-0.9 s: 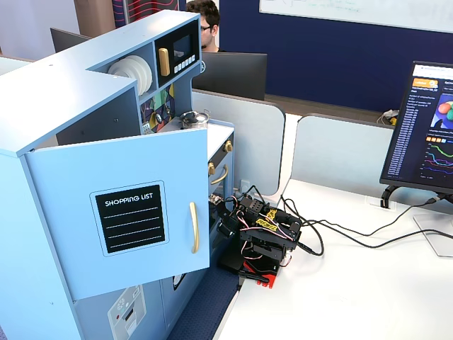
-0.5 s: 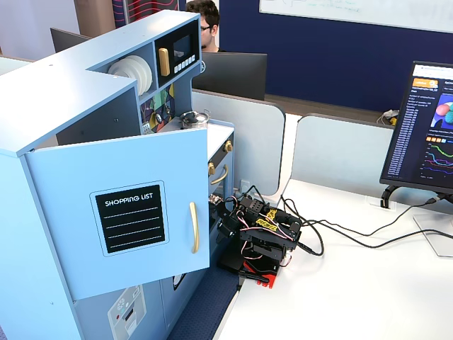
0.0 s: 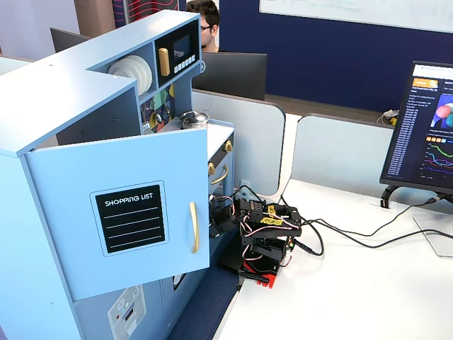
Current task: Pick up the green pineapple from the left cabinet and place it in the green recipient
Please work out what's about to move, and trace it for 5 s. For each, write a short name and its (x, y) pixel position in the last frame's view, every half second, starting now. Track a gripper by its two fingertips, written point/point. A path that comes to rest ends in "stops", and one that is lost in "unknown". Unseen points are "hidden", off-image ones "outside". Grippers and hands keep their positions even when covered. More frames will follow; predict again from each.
black robot gripper: (183, 237)/(184, 234) (177, 220)/(178, 215) (157, 222)/(158, 212) (145, 226)/(146, 211) (135, 227)/(136, 212) (126, 230)/(126, 215) (118, 232)/(118, 220) (117, 231)/(118, 222) (139, 211)/(140, 202) (167, 189)/(169, 181) (168, 158)/(171, 151)

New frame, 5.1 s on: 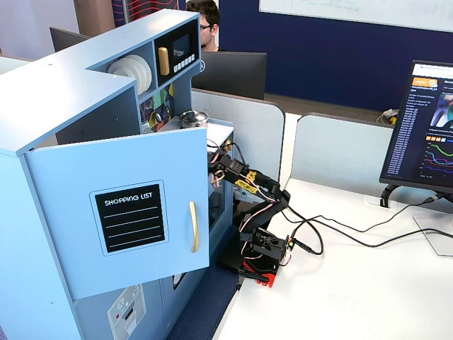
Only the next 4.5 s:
black robot gripper: (166, 152)/(170, 144) (149, 140)/(154, 134) (146, 147)/(155, 137) (158, 160)/(166, 151) (178, 178)/(183, 171) (183, 230)/(185, 226) (193, 244)/(195, 241) (196, 240)/(198, 236) (198, 232)/(200, 229) (198, 232)/(200, 229)

